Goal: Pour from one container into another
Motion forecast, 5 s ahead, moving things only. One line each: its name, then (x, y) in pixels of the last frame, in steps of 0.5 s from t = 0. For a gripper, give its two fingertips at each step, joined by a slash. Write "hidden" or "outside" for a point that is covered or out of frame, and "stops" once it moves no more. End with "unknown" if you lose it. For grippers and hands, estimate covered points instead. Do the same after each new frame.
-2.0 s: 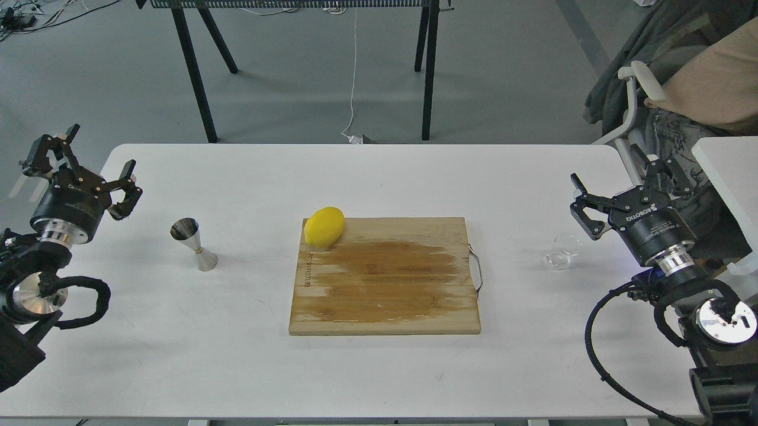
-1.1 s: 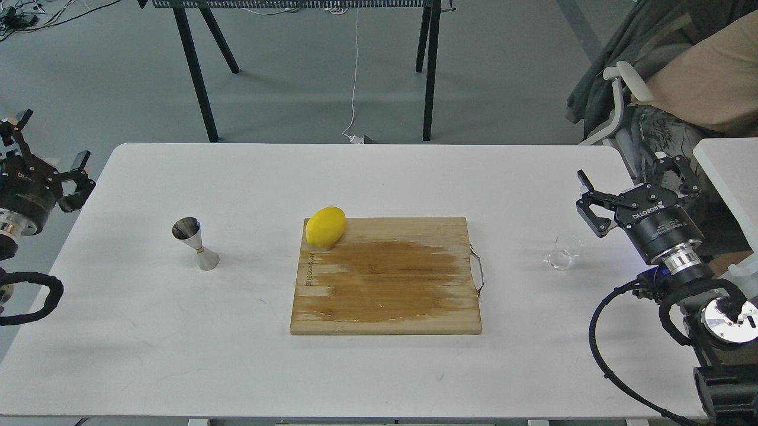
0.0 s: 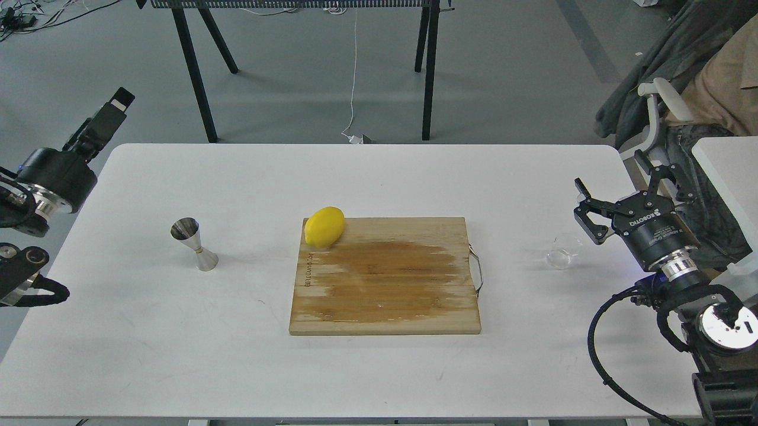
steel jigger: (194, 244) (194, 244) (194, 244) (194, 244) (194, 244) (198, 243) (202, 241) (205, 242) (211, 213) (271, 161) (391, 178)
robot's left gripper: (124, 95)/(100, 114) (145, 192)/(105, 190) (161, 267)/(123, 265) (187, 276)/(149, 275) (204, 254)/(168, 254) (233, 245)/(197, 245) (236, 237)/(200, 237) (231, 231)/(216, 231) (219, 230)/(216, 230) (275, 115)/(267, 114) (424, 182)/(416, 178)

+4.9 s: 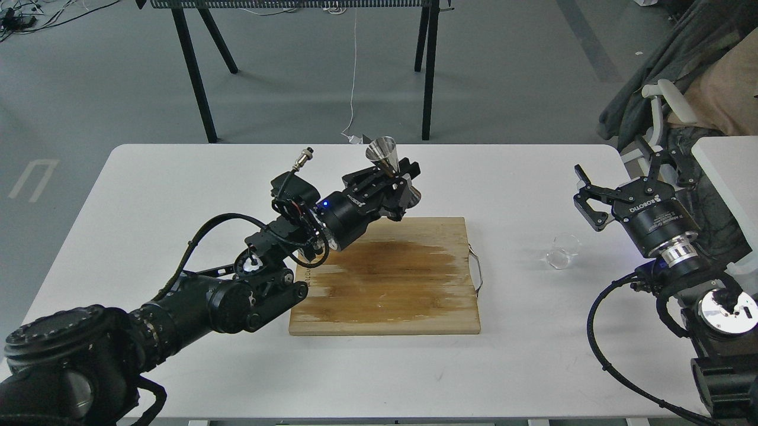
steel jigger: (392, 170) (386, 238) (381, 252) (379, 260) (381, 263) (385, 270) stops
robot's left gripper: (421, 173)/(413, 169) (409, 238)/(402, 234) (405, 247)/(393, 240) (403, 255)/(391, 248) (408, 263)/(380, 246) (407, 275)/(379, 258) (406, 284)/(378, 268) (412, 285)/(384, 267) (399, 282)/(371, 265) (383, 286)/(355, 270) (258, 194)/(234, 201)

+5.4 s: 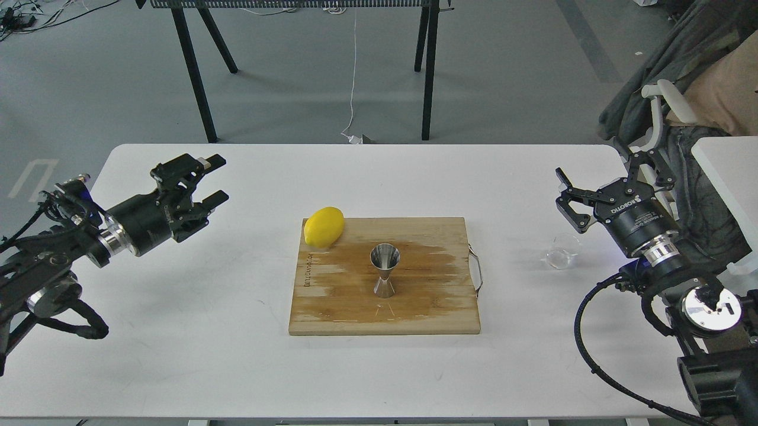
small clear glass cup: (563, 252) (563, 252) (563, 252) (563, 252) (563, 252) (563, 252) (562, 251) (560, 249) (554, 240) (517, 199) (447, 194)
robot's left gripper: (219, 158)/(222, 191) (132, 119)/(162, 157) (147, 128)/(176, 165) (151, 137)/(178, 174) (150, 139)/(177, 176) (148, 142)/(175, 178) (147, 143)/(174, 179) (143, 145)/(170, 181) (143, 145)/(169, 181) (144, 148)/(170, 184) (152, 150)/(178, 186)
robot's right gripper: (616, 138)/(562, 166) (637, 142)/(582, 153) (664, 212)/(612, 216) (635, 259)/(587, 266) (610, 255)/(565, 262) (591, 248)/(550, 256) (573, 243)/(543, 250) (567, 237)/(545, 242) (560, 234)/(540, 240) (520, 171)/(500, 184) (431, 168)/(418, 191)

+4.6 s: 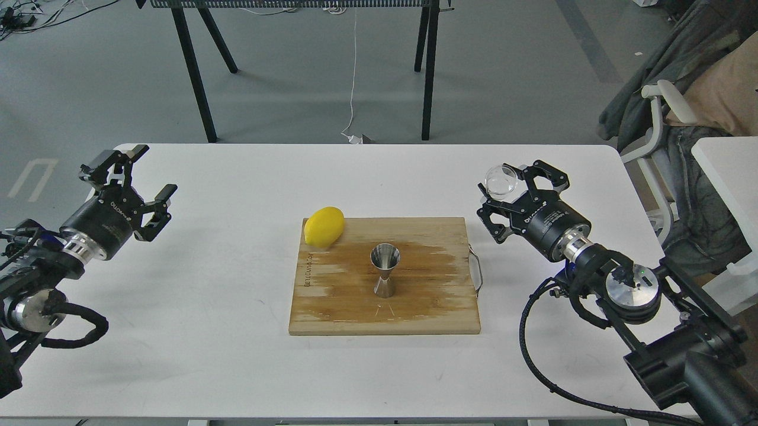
small clear glass cup: (503, 183) (424, 199) (396, 224) (387, 229) (383, 233) (381, 235) (379, 235) (377, 233) (375, 230) (376, 228) (380, 225)
robot's right gripper: (493, 162)/(474, 179) (418, 176)/(408, 199) (385, 201)/(383, 223) (372, 206)/(374, 226) (370, 213)/(374, 232) (365, 214)/(371, 231) (362, 215)/(371, 230) (360, 219)/(370, 232) stops

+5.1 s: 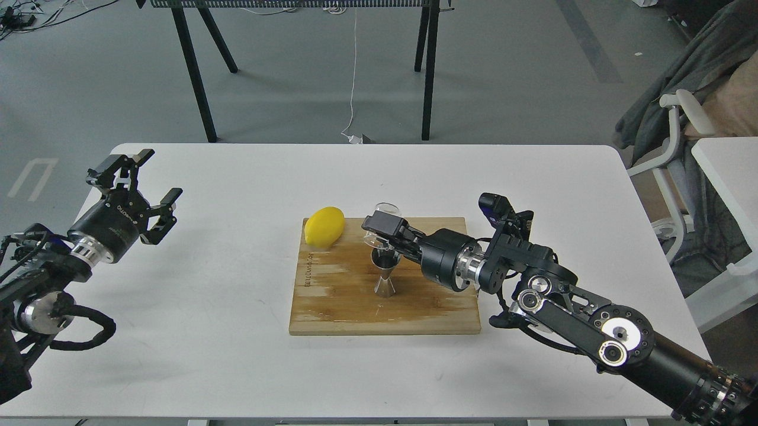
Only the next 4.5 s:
small clear glass cup: (381, 225) (389, 208) (455, 168) (568, 207) (567, 234) (566, 260) (565, 266) stops
robot's right gripper: (362, 221)/(374, 232) (361, 207)/(370, 222) (455, 130)/(437, 148) (584, 206)/(563, 207) (586, 235)/(565, 235) (581, 249)/(556, 250) (584, 255)/(548, 257) (588, 252)/(544, 255) (602, 206)/(553, 216) (608, 163)/(558, 184)

